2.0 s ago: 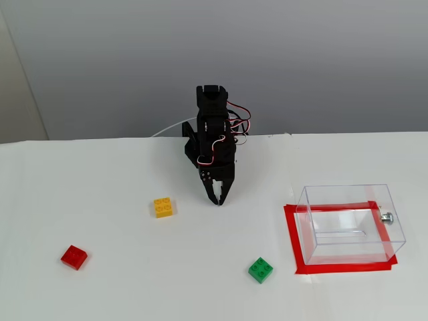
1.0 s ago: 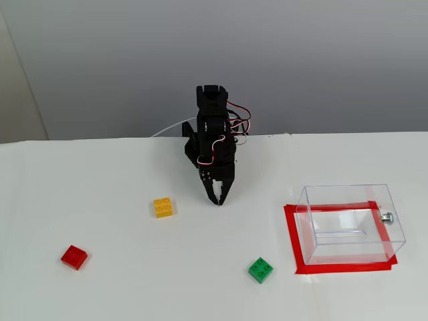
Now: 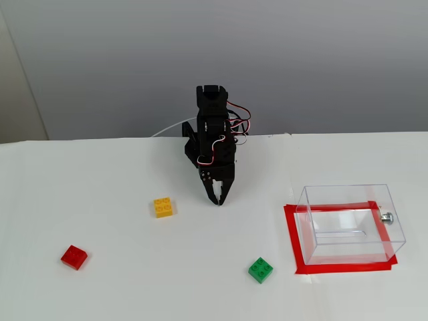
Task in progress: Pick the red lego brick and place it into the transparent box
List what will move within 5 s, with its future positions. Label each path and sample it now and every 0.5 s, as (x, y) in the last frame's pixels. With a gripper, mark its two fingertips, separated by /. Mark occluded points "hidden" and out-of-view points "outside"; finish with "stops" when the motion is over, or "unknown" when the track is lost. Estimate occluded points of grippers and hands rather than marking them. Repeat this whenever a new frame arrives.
gripper: (218, 217)/(218, 217) (218, 217)/(218, 217) (212, 219)/(212, 219) (202, 229)/(202, 229) (169, 235)/(169, 235) (139, 243)/(139, 243) (109, 252)/(109, 252) (85, 251)/(85, 251) (82, 252)/(81, 252) (85, 257)/(68, 246) (91, 258)/(59, 239)

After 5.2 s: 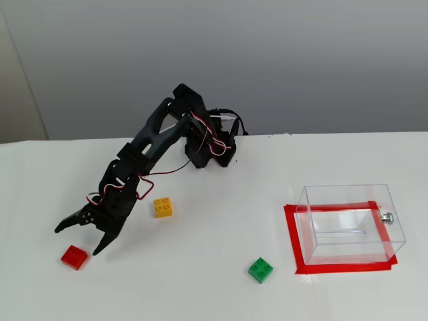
gripper: (94, 261)/(61, 242) (90, 269)/(57, 251) (85, 275)/(55, 254) (85, 276)/(56, 255) (90, 278)/(62, 258) (88, 278)/(60, 258) (87, 274)/(60, 253) (84, 276)/(57, 255) (89, 272)/(68, 249) stops

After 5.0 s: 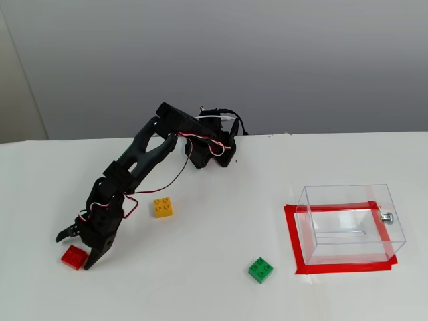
red lego brick: (74, 257) (78, 261) (83, 253) (106, 236) (137, 234) (201, 228) (268, 215) (307, 203) (328, 202) (345, 203) (351, 219)
gripper: (88, 273)/(67, 250) (88, 275)/(79, 266) (87, 269)/(78, 260) (109, 255)/(97, 246) (132, 257)/(116, 250) (207, 256)/(188, 255) (280, 235)/(264, 240) (317, 218)/(304, 226) (353, 210)/(345, 220) (356, 213)/(350, 224) (356, 213)/(349, 225)

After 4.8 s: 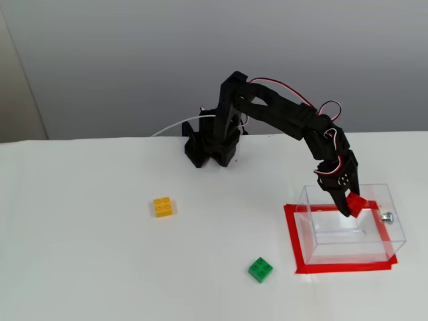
red lego brick: (355, 204) (344, 242) stops
gripper: (356, 213)/(350, 224) (356, 212)/(341, 236) (356, 213)/(346, 230) (357, 213)/(357, 213) (321, 215)/(321, 215) (250, 214)/(250, 214) (219, 212)/(219, 212) (221, 217)/(221, 217) (227, 225)/(227, 225) (226, 228)/(226, 228) (223, 217)/(223, 217)

